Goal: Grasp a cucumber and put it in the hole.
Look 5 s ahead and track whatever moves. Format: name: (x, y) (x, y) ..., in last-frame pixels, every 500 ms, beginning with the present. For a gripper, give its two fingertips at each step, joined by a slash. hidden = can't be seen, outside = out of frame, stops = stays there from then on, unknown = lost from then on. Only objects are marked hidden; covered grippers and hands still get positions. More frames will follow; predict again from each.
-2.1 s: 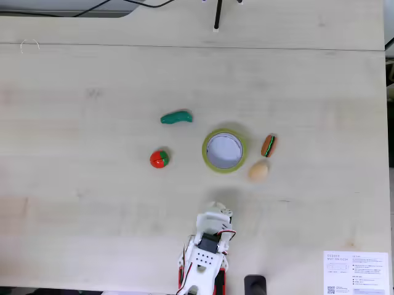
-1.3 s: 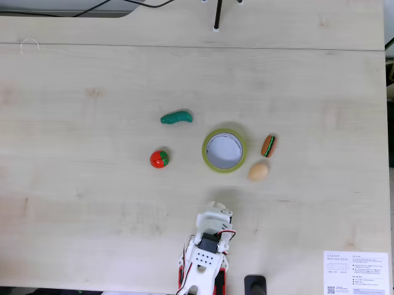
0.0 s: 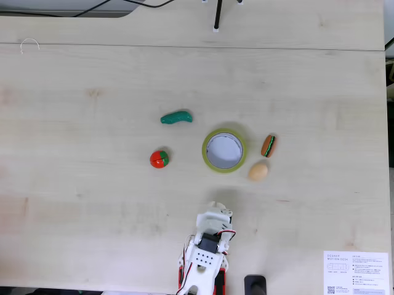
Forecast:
gripper: (217, 208)/(217, 208) (222, 195)/(222, 195) (230, 176)/(230, 176) (220, 144)/(220, 144) (196, 137)/(196, 137) (191, 133)/(191, 133) (189, 123)/(189, 123) (174, 111)/(174, 111) (188, 116)/(188, 116) (202, 124)/(202, 124) (204, 127)/(204, 127)

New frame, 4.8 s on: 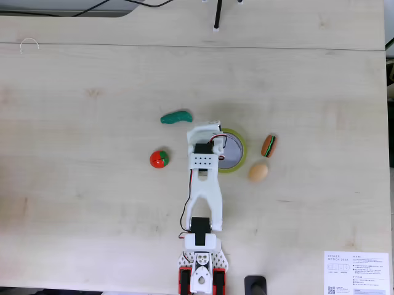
green toy cucumber: (177, 117) (177, 117) (177, 117) (177, 117) (177, 117) (177, 117) (177, 117) (176, 123) (173, 122) (184, 116) (214, 104)
gripper: (203, 125)/(203, 125) (205, 126)/(208, 125) (206, 127)/(243, 119) (197, 137)/(216, 98) (185, 133)/(197, 92) (182, 141)/(188, 105) (177, 140)/(180, 114) (176, 138)/(177, 127) (175, 134)/(176, 130) (185, 128)/(187, 125) (214, 114)/(217, 113)

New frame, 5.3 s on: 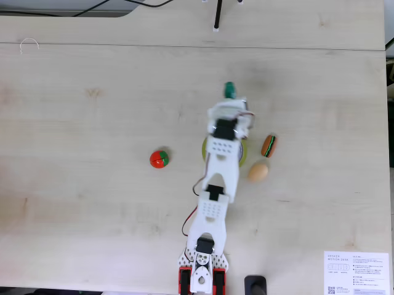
green toy cucumber: (230, 98) (251, 128) (239, 148) (226, 147) (226, 150) (228, 151) stops
gripper: (229, 109)/(233, 108) (251, 129)/(256, 129) (239, 154)/(244, 154) (227, 145)/(231, 145) (223, 140)/(230, 140) (221, 141)/(253, 140) (217, 143)/(247, 141) (224, 161)/(224, 161) (223, 178)/(223, 178) (219, 195)/(219, 195) (215, 206)/(216, 206)

